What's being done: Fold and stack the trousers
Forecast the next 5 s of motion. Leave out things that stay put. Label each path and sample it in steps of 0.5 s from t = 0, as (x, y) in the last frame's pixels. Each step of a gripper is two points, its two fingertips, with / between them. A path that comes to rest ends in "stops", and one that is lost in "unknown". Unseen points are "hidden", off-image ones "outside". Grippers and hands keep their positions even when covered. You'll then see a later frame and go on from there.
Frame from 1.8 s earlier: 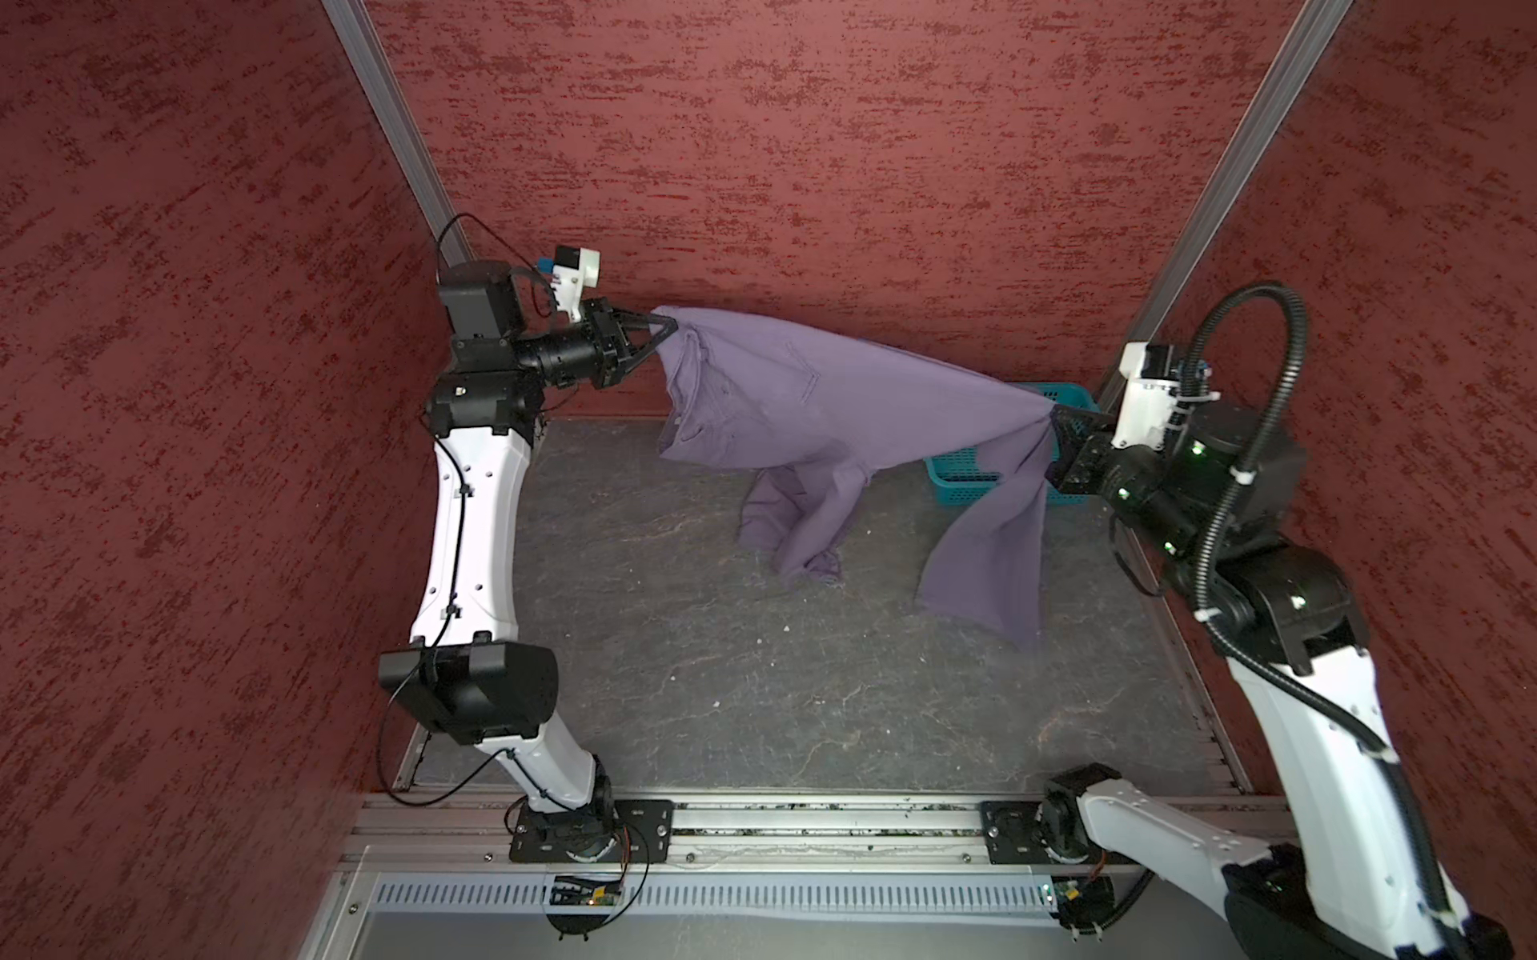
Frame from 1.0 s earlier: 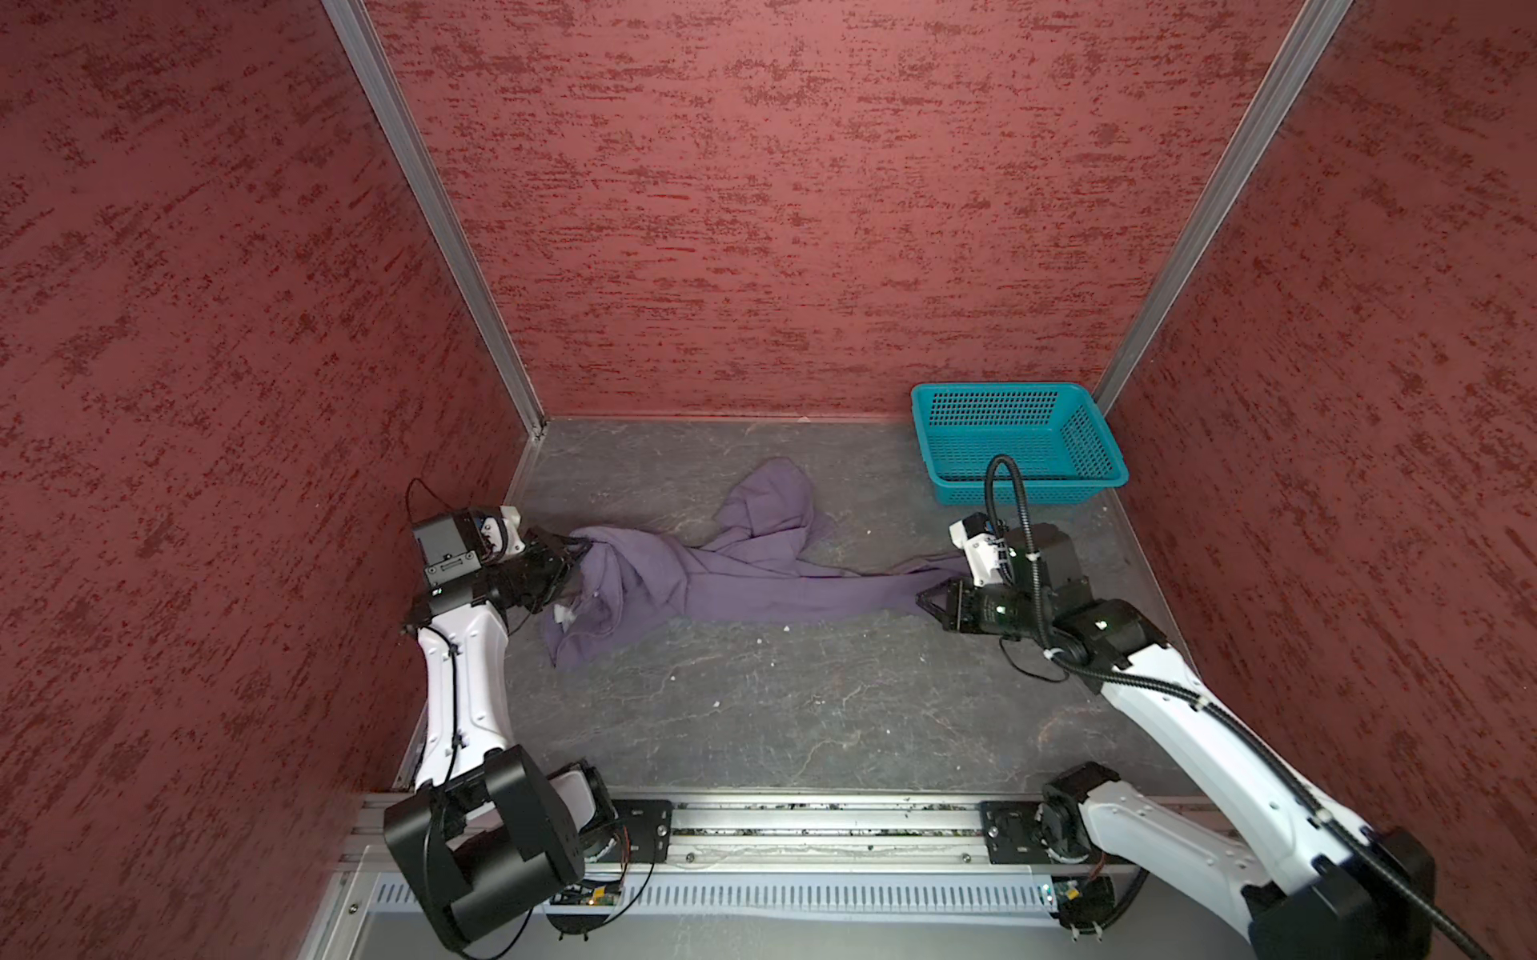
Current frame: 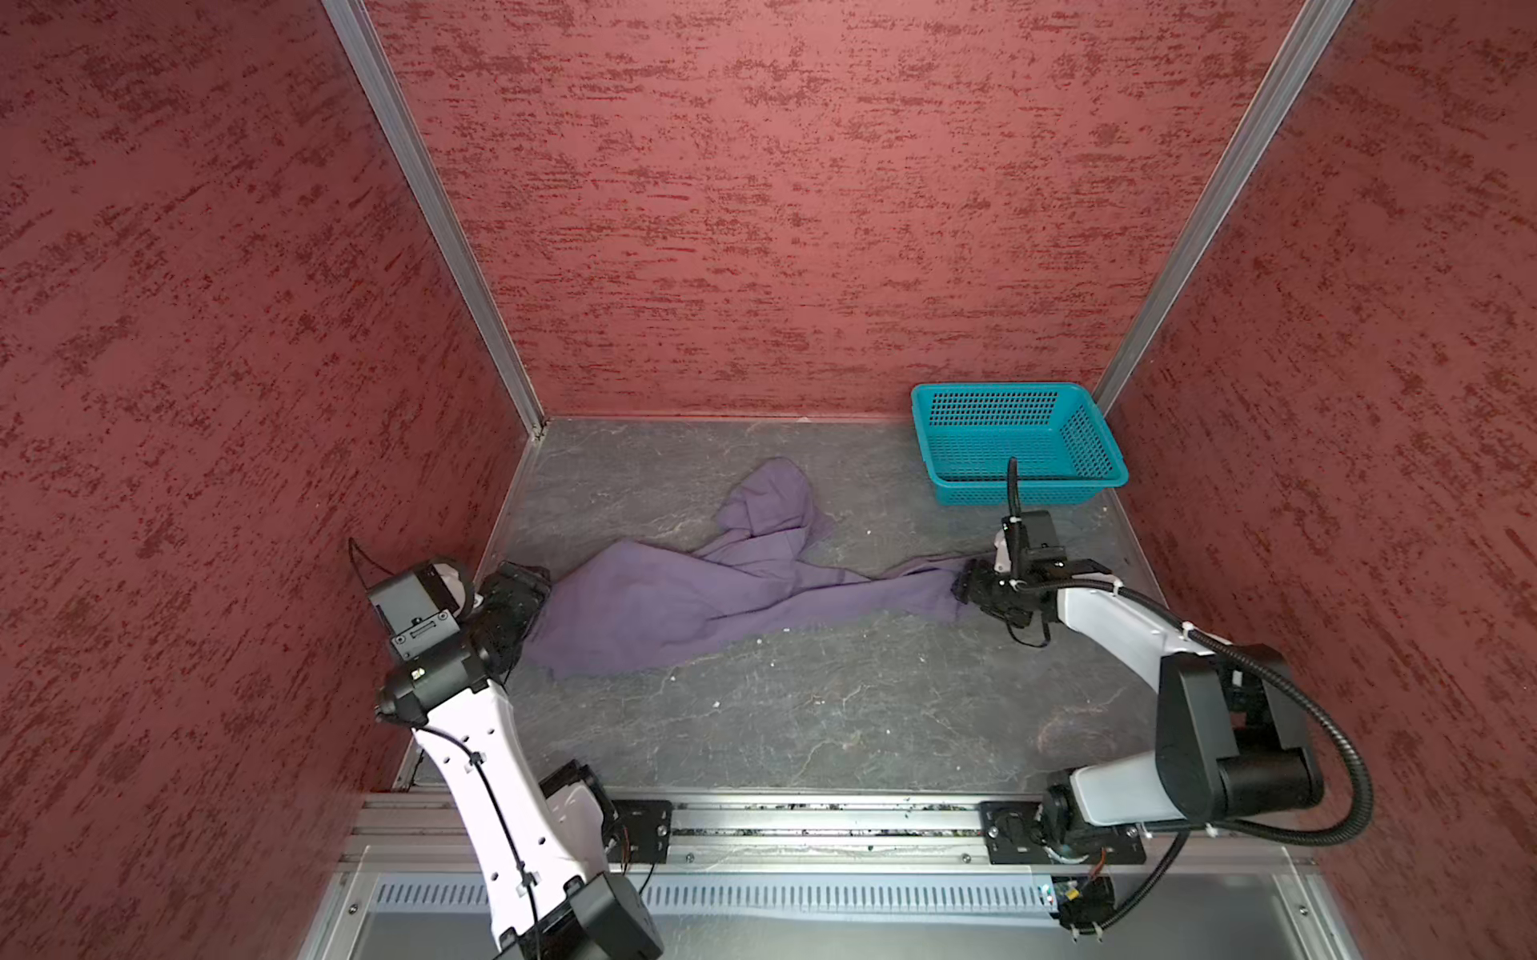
purple trousers: (723, 588) (733, 586) (750, 581) (787, 595) (812, 605) (812, 605) (812, 605) (812, 605) (814, 604) (816, 606) (806, 592)
robot's left gripper: (523, 617)/(546, 572) (609, 619)/(642, 585) (637, 629)/(668, 598) (662, 651)/(699, 621) (659, 669)/(698, 636) (614, 596)/(664, 558) (583, 652)/(625, 602) (604, 680)/(638, 637) (622, 644)/(623, 642) stops
robot's right gripper: (953, 588)/(987, 604) (959, 601)/(974, 608) (1025, 530)/(1025, 531) (1126, 565)/(1127, 565) (1061, 550)/(1071, 554) (843, 527)/(877, 521) (787, 495)/(815, 493) (783, 450)/(784, 450) (782, 428)/(809, 429) (785, 490)/(812, 491) (789, 443)/(789, 443)

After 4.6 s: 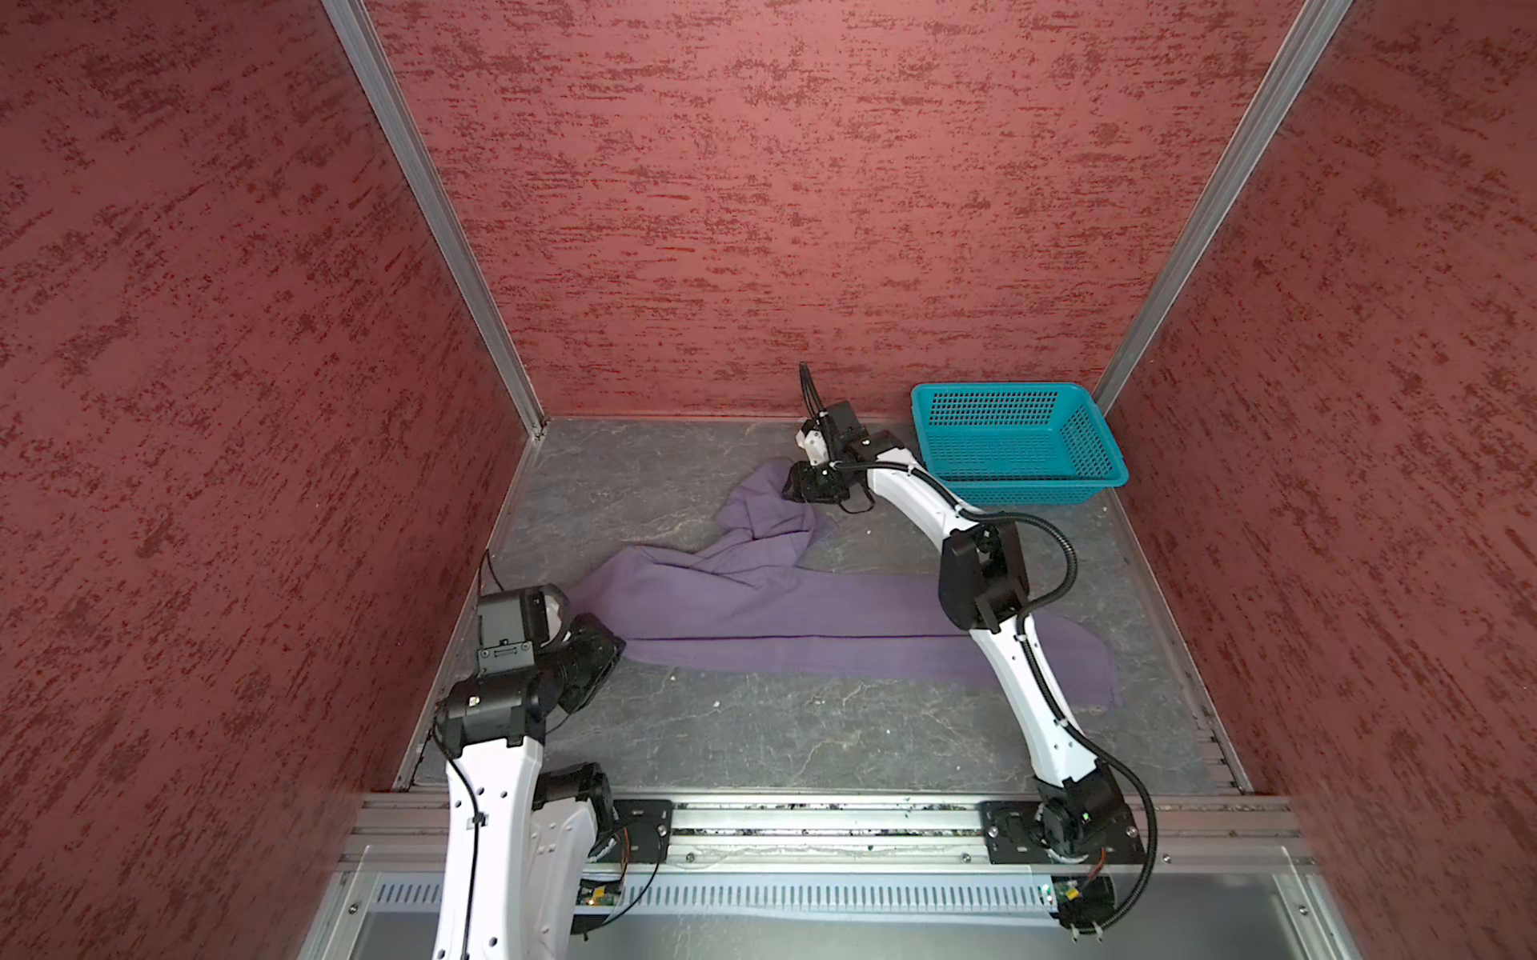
purple trousers: (816, 607) (803, 588) (845, 596) (895, 613) (873, 615) (865, 602) (856, 591) (848, 593) (853, 594) (852, 600) (843, 609)
robot's left gripper: (622, 645)/(623, 644) (632, 649)/(633, 648) (680, 715)/(692, 702) (702, 637)/(743, 601) (715, 545)/(764, 518) (766, 570)/(768, 570) (614, 509)/(616, 506) (603, 575)/(648, 533) (643, 610)/(688, 574) (624, 655)/(666, 611) (581, 643)/(618, 588)
robot's right gripper: (787, 493)/(805, 493) (799, 398)/(800, 398) (892, 321)/(892, 321) (978, 469)/(979, 469) (1029, 501)/(1030, 501) (1044, 510)/(1045, 511) (1029, 471)/(1029, 472) (929, 549)/(929, 549) (949, 631)/(949, 631) (961, 643)/(961, 644) (908, 692)/(930, 700)

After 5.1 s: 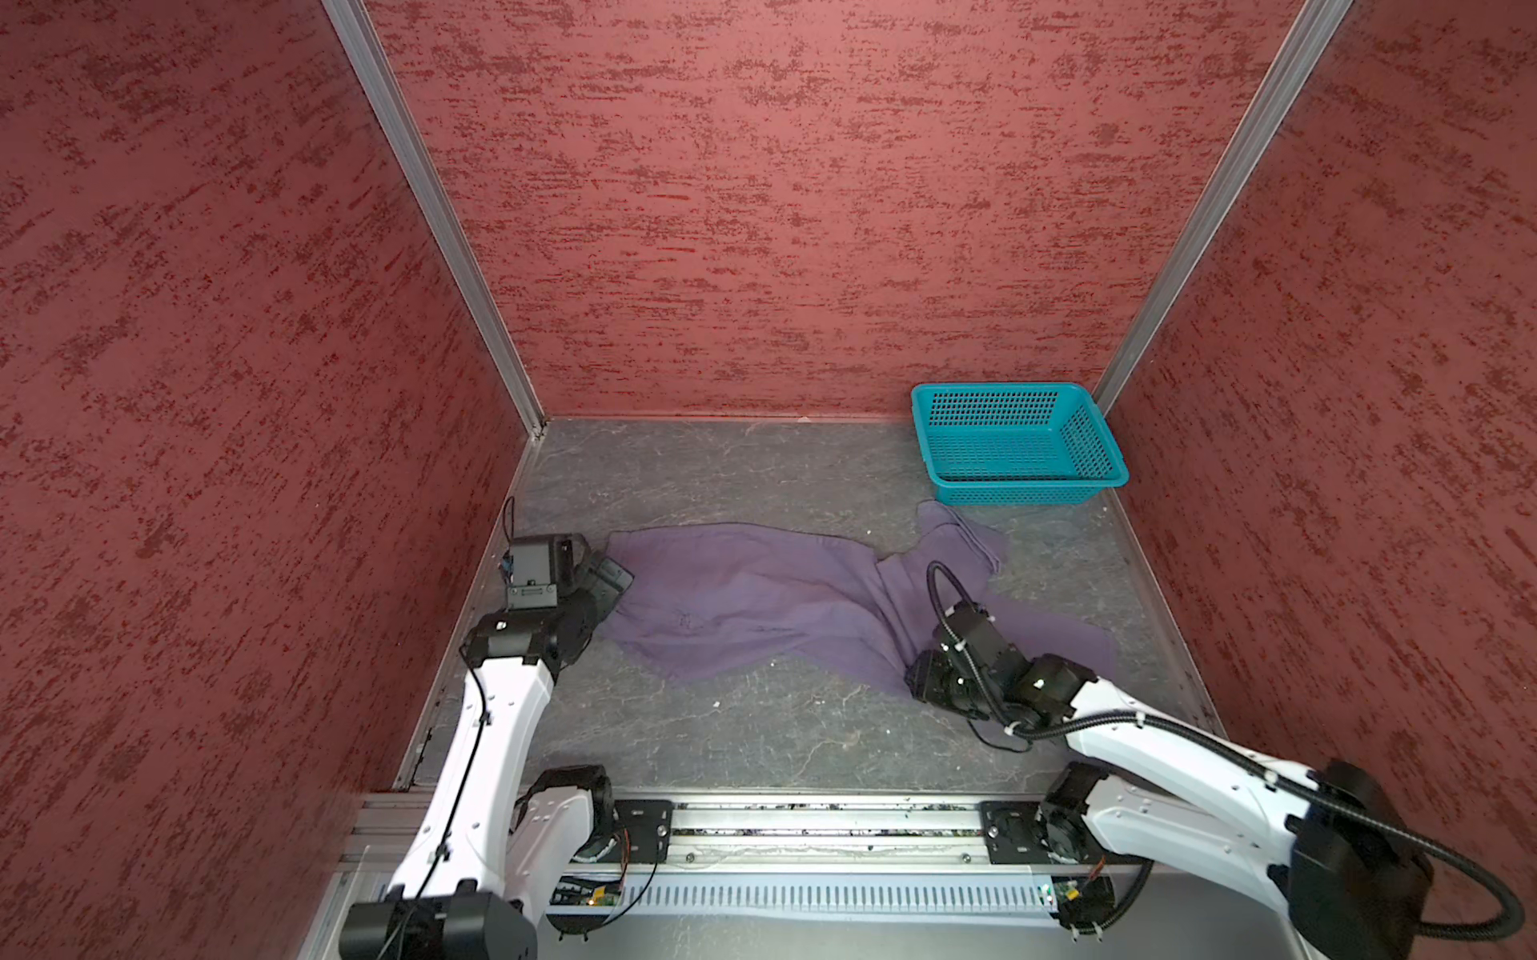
purple trousers: (841, 612) (853, 618) (860, 622) (860, 622) (841, 626) (821, 629) (823, 628) (829, 625) (815, 614) (804, 596) (806, 589)
robot's left gripper: (582, 624)/(620, 571) (614, 559)/(657, 521) (631, 553)/(678, 526) (644, 555)/(661, 547) (610, 583)/(612, 582) (574, 591)/(617, 557) (587, 608)/(626, 581) (609, 590)/(611, 589) (573, 569)/(575, 567) (582, 504)/(584, 502) (585, 487)/(623, 461)
robot's right gripper: (907, 674)/(935, 684) (976, 553)/(1001, 567) (971, 536)/(999, 551) (986, 556)/(986, 556) (1040, 558)/(1040, 558) (949, 546)/(980, 554) (945, 548)/(946, 548) (1036, 521)/(1038, 522) (1150, 523)/(1151, 525) (1088, 506)/(1090, 507) (1066, 483)/(1085, 505)

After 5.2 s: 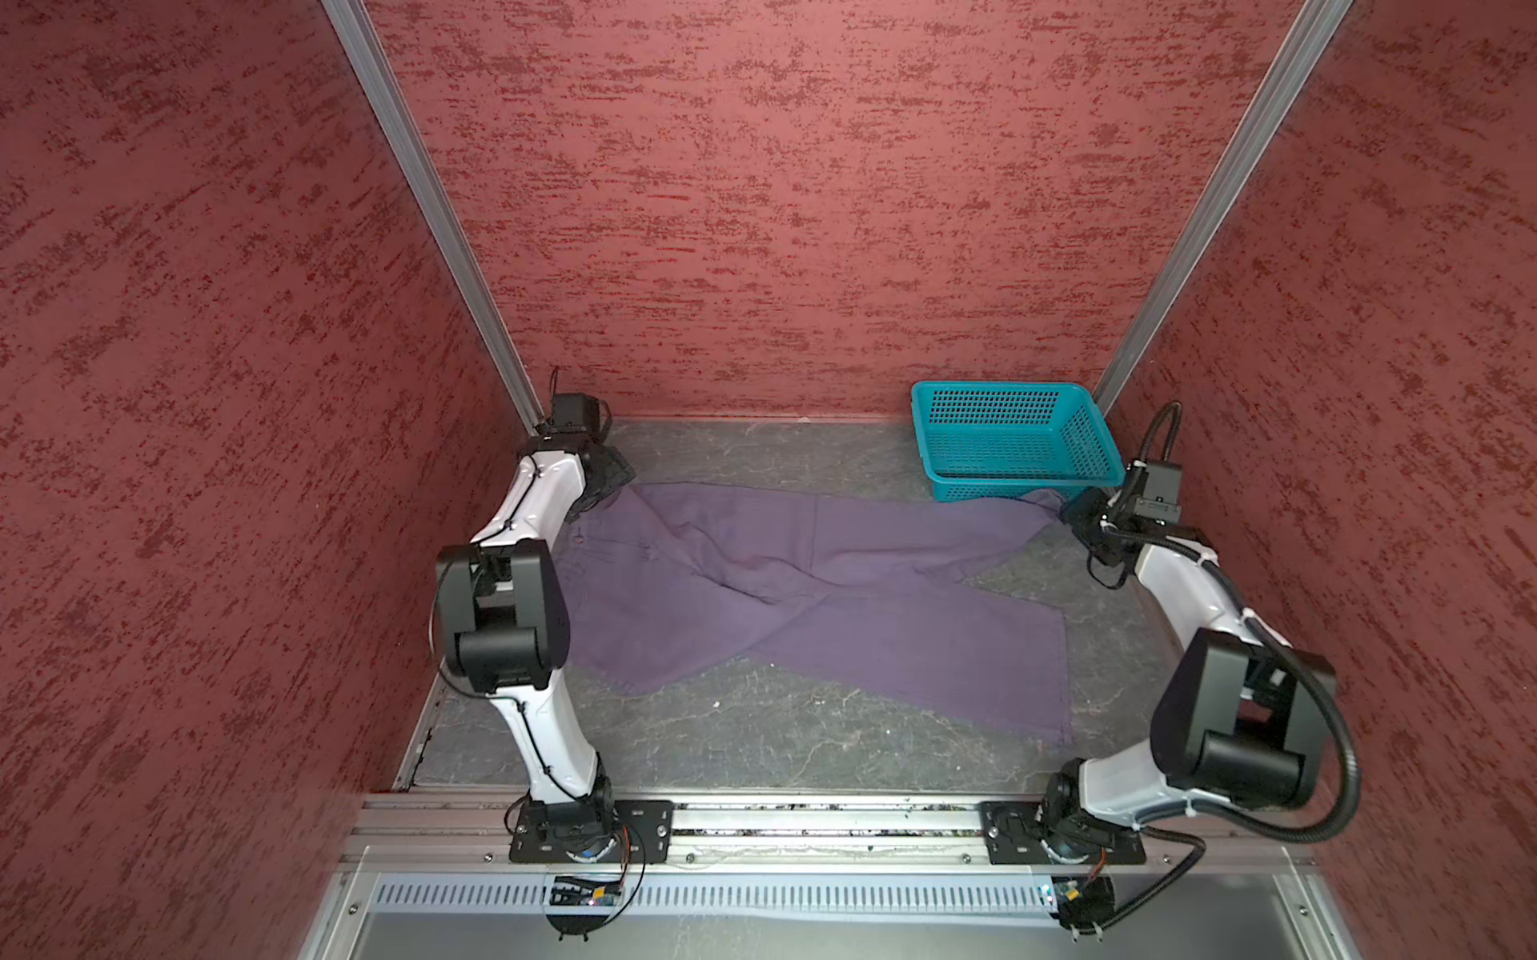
robot's left gripper: (576, 504)/(617, 476) (570, 625)/(613, 589) (586, 646)/(622, 609) (597, 616)/(605, 606) (597, 624)/(598, 621) (552, 670)/(558, 648) (570, 633)/(593, 587) (602, 565)/(630, 533) (600, 563)/(605, 556) (558, 574)/(559, 572) (557, 548)/(558, 546)
robot's right gripper: (1066, 506)/(1090, 531) (1049, 605)/(1090, 645) (1036, 655)/(1076, 695) (1055, 648)/(1057, 649) (1134, 594)/(1136, 595) (1090, 623)/(1128, 652) (1043, 547)/(1081, 569) (1033, 579)/(1068, 599) (1045, 578)/(1046, 579) (1127, 518)/(1129, 520) (1100, 538)/(1117, 561)

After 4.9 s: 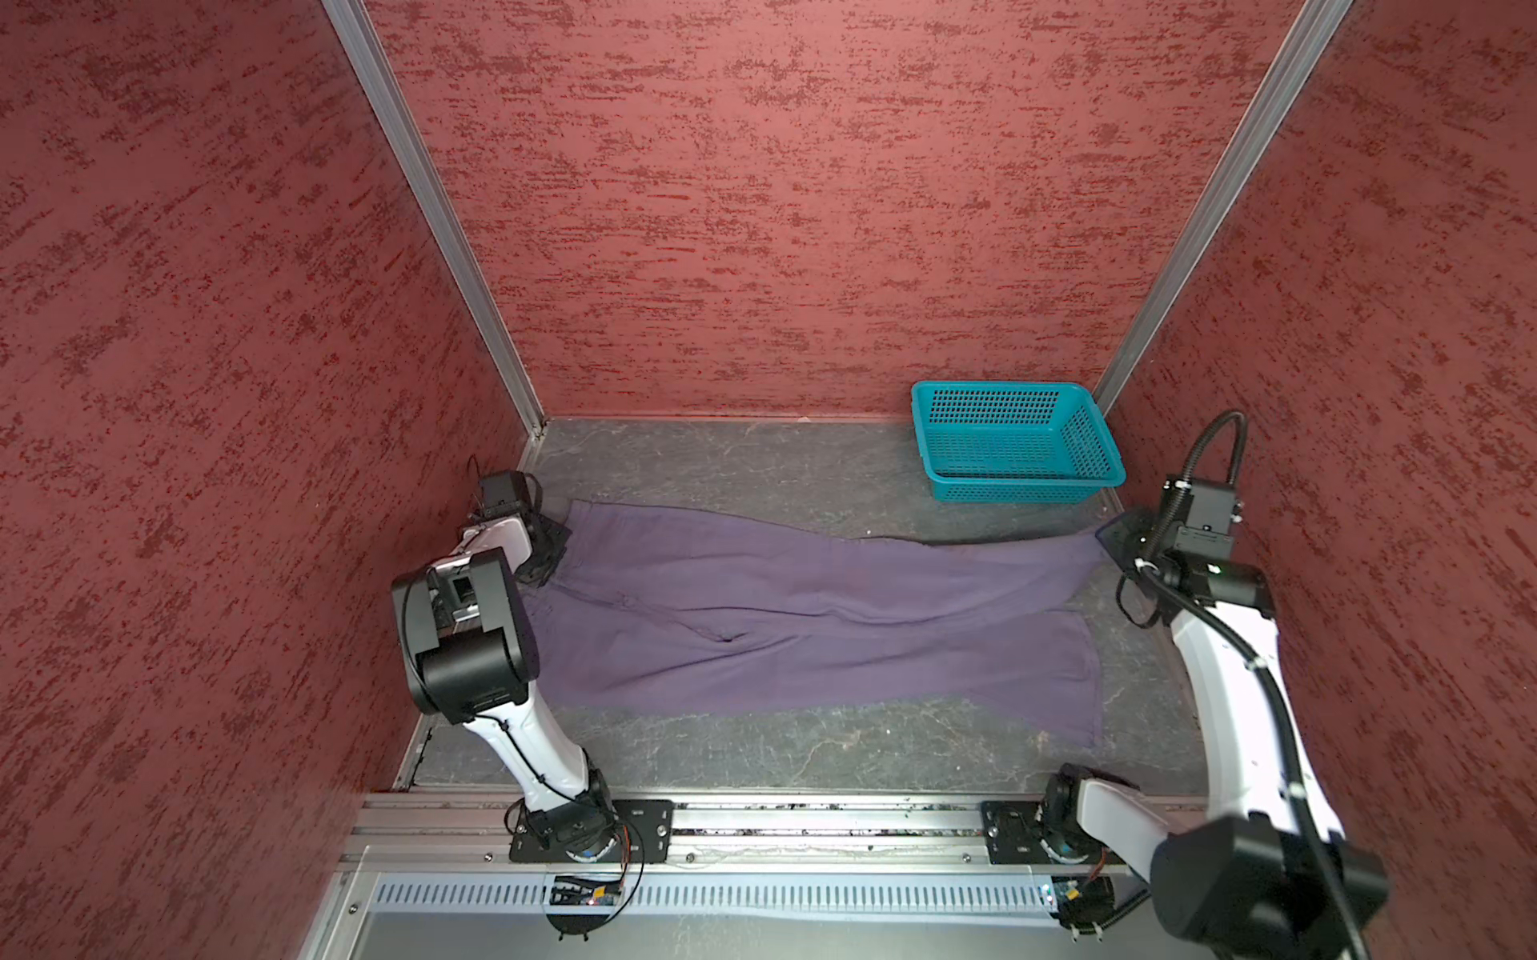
robot's left gripper: (553, 556)/(554, 555) (573, 526)/(602, 498) (591, 529)/(619, 508) (579, 524)/(580, 524) (593, 524)/(606, 513) (613, 543)/(655, 515) (618, 538)/(644, 520) (581, 540)/(585, 536) (571, 548)/(573, 546) (573, 536)/(591, 518) (606, 544)/(628, 527)
robot's right gripper: (1123, 536)/(1126, 540) (1096, 520)/(1114, 541) (1043, 601)/(1075, 630) (1054, 561)/(1082, 587) (1078, 548)/(1078, 548) (1084, 513)/(1087, 516) (1071, 530)/(1092, 550) (1057, 589)/(1082, 610) (1059, 585)/(1060, 586) (1063, 537)/(1087, 550) (1050, 619)/(1076, 634)

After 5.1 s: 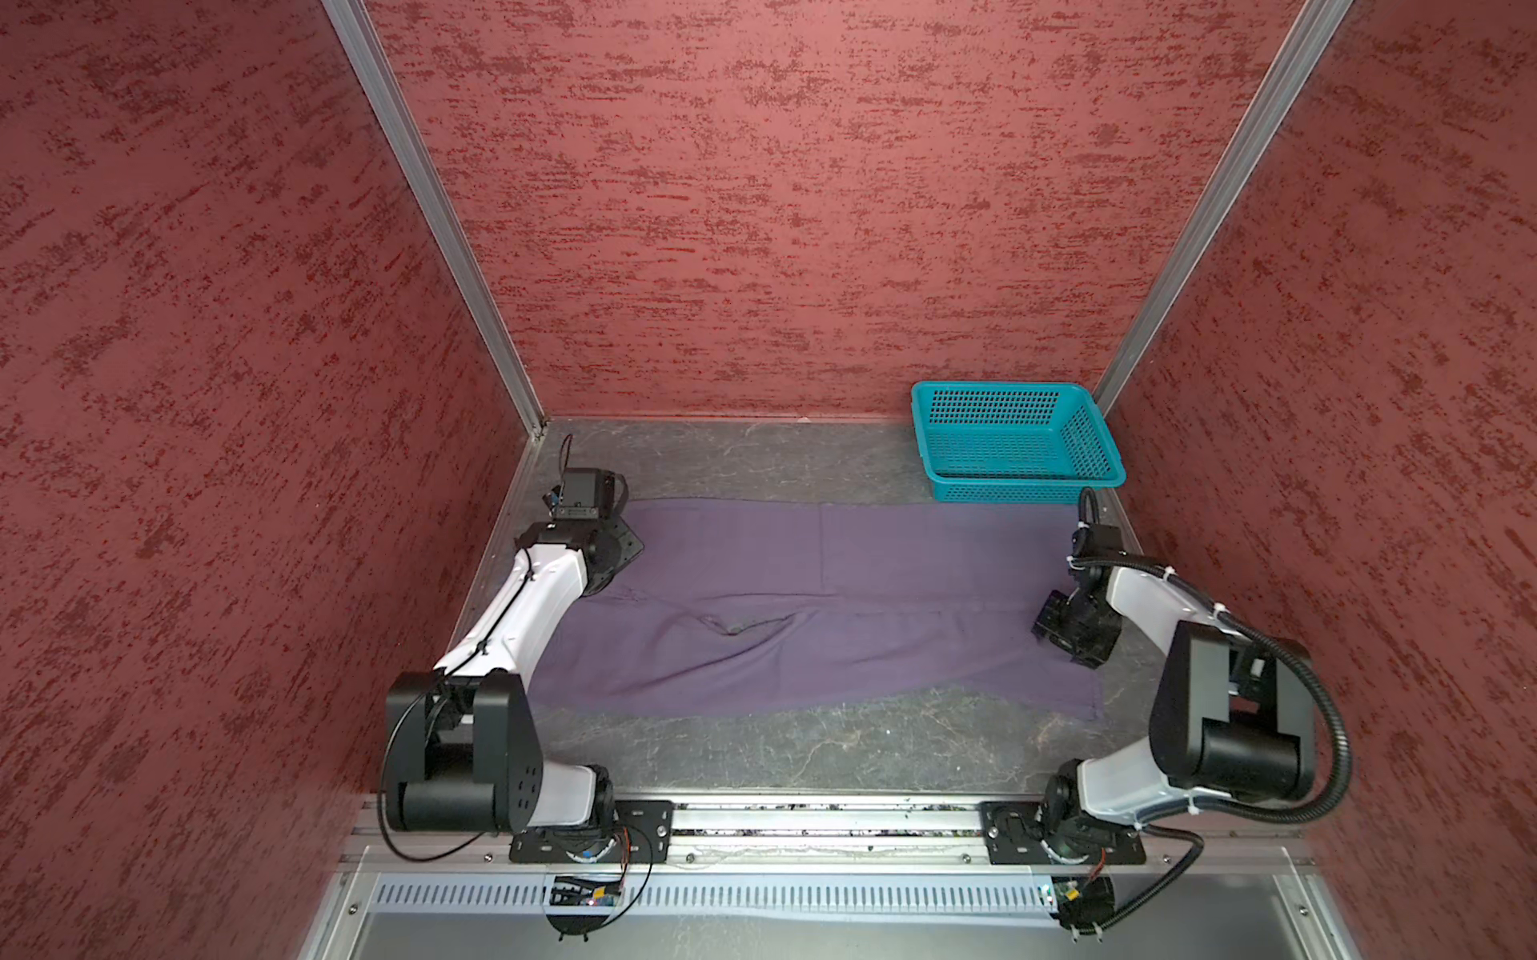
purple trousers: (819, 602) (819, 602) (819, 602) (818, 602) (816, 600) (809, 596) (822, 607) (841, 623) stops
robot's left gripper: (603, 565)/(627, 545) (604, 629)/(628, 610) (608, 640)/(631, 620) (609, 642)/(632, 622) (606, 644)/(629, 624) (603, 635)/(618, 620) (590, 642)/(616, 617) (588, 671)/(625, 632) (577, 666)/(599, 632) (551, 668)/(551, 668) (506, 688)/(506, 687)
robot's right gripper: (1042, 638)/(1073, 657) (1042, 634)/(1067, 649) (994, 678)/(1011, 685) (980, 676)/(994, 682) (1010, 651)/(1012, 652) (1075, 641)/(1077, 641) (1064, 668)/(1066, 668) (1048, 637)/(1086, 652) (1039, 640)/(1075, 660) (1056, 631)/(1092, 658) (1074, 641)/(1075, 642)

